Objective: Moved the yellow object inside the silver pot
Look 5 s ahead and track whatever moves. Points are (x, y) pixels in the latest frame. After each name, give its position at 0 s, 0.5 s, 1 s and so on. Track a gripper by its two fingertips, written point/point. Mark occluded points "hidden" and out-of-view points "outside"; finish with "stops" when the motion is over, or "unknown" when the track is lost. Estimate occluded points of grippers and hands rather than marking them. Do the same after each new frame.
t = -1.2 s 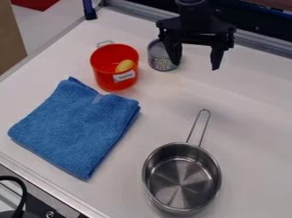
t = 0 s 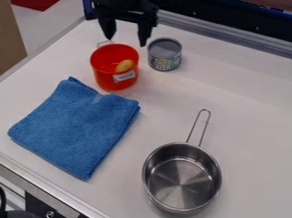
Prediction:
yellow toy potato: (125, 68) (125, 68) (125, 68) (125, 68) (124, 67) (122, 65) (119, 63) (116, 63) (113, 62) (111, 57) (114, 52)
black robot gripper: (109, 39)/(143, 46) (103, 47)/(133, 54) (103, 51)/(133, 56) (98, 57)/(128, 63) (95, 61)/(125, 68) (96, 63)/(126, 69) (96, 65)/(127, 69) (99, 67)/(127, 70) (101, 69)/(125, 70) (101, 65)/(123, 66) (103, 59)/(126, 61)

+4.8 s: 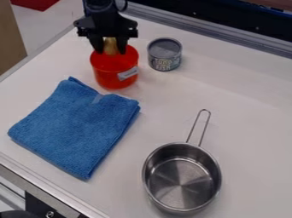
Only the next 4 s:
yellow toy potato: (110, 45) (119, 63) (128, 80) (141, 96) (156, 109) (171, 123) (183, 151) (187, 192) (182, 192)
black robot gripper: (99, 53)/(122, 54) (107, 69)/(131, 73) (115, 85)/(140, 92) (126, 99)/(150, 107) (139, 110)/(162, 121) (152, 121)/(174, 134) (158, 127)/(180, 142) (154, 125)/(180, 144) (156, 128)/(183, 146)

